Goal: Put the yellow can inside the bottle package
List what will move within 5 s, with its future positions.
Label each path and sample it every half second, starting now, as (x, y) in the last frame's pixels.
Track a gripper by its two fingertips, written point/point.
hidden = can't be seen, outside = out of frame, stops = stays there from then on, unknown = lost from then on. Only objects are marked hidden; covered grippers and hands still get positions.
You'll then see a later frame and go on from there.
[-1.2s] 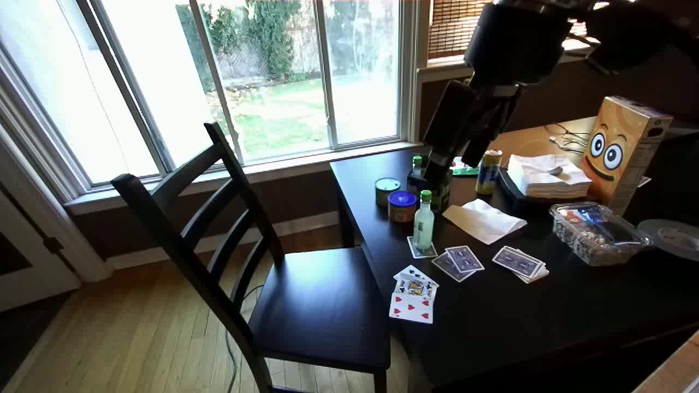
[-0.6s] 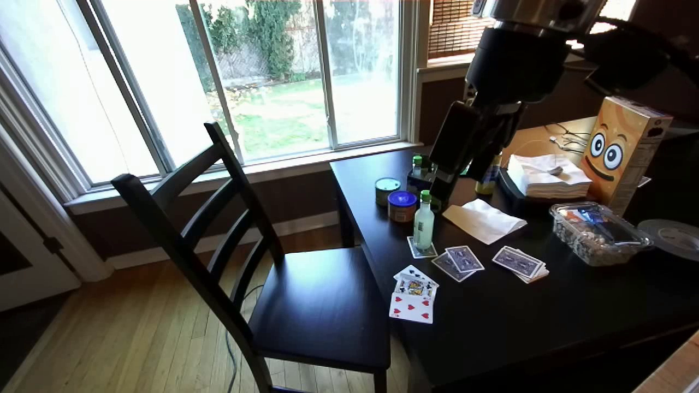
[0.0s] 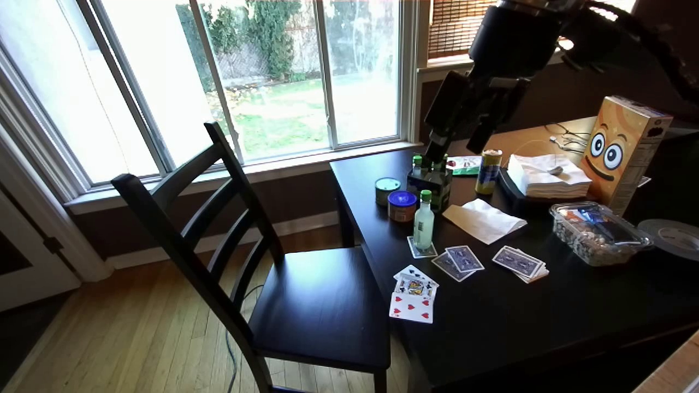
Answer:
gripper: (472, 150)/(435, 159) (479, 125)/(443, 125) (492, 124)/(459, 131) (493, 117)/(462, 120) (498, 118)/(467, 121) (505, 121)/(474, 124) (517, 132)/(487, 135) (513, 143)/(484, 145) (507, 151)/(480, 154) (504, 155)/(481, 157) (500, 157)/(482, 159)

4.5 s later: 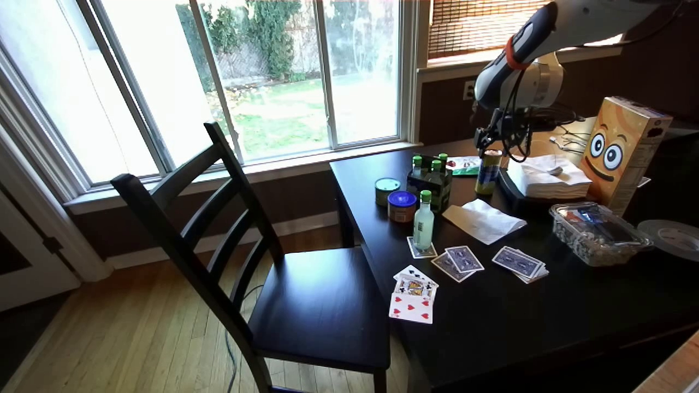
yellow can: (488, 172) (487, 171) (463, 139) (441, 131) (430, 135) (430, 142) (431, 146) (430, 149) (429, 156) (428, 164) (429, 172)
gripper: (504, 156)/(481, 157) (500, 157)/(482, 158) (477, 122)/(460, 124) (451, 110)/(433, 110) (444, 120)/(426, 120) (445, 129)/(427, 128) (444, 132)/(427, 131) (443, 136)/(426, 136) (440, 144)/(424, 146) (440, 150)/(424, 152) (440, 154)/(424, 157)

